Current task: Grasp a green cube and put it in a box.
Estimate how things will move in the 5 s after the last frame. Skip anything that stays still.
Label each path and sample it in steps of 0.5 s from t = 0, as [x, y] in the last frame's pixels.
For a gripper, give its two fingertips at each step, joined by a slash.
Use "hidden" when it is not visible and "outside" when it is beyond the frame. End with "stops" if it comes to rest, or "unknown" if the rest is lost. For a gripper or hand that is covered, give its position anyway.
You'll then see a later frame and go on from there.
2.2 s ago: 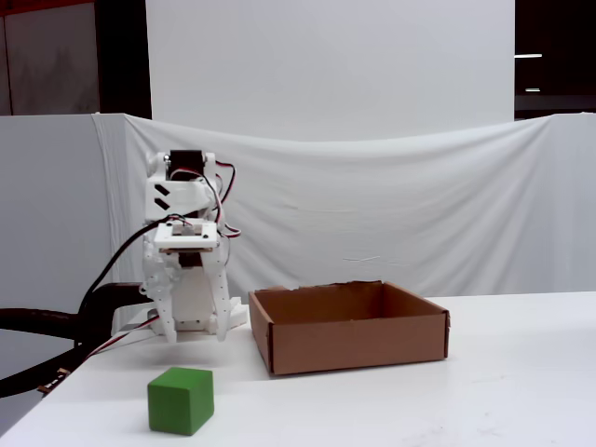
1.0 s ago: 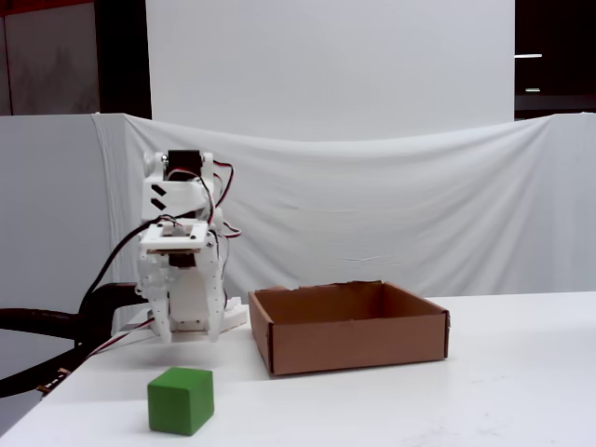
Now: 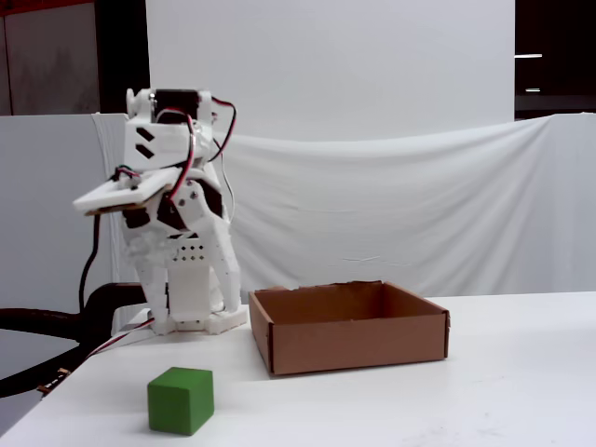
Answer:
green cube: [181, 400] [181, 400] [181, 400] [181, 401] [181, 401] [196, 380] [235, 328] [274, 275] [292, 288] [306, 317] [311, 329]
white robot gripper: [161, 321]/[233, 316] [154, 347]/[241, 333] [146, 385]/[232, 379] [149, 392]/[223, 390] [153, 400]/[214, 402] [171, 385]/[223, 388] [213, 338]/[260, 335] [255, 291]/[297, 282] [273, 302]/[313, 293] [285, 328]/[324, 319] [284, 332]/[339, 317]

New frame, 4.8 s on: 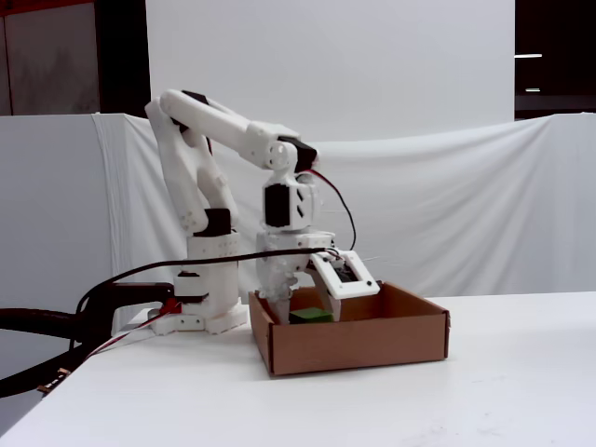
white robot gripper: [286, 338]/[336, 324] [279, 314]/[340, 296] [249, 271]/[308, 256] [171, 316]/[212, 317] [159, 342]/[196, 343] [159, 342]/[193, 342] [160, 342]/[203, 342] [160, 342]/[211, 342] stops

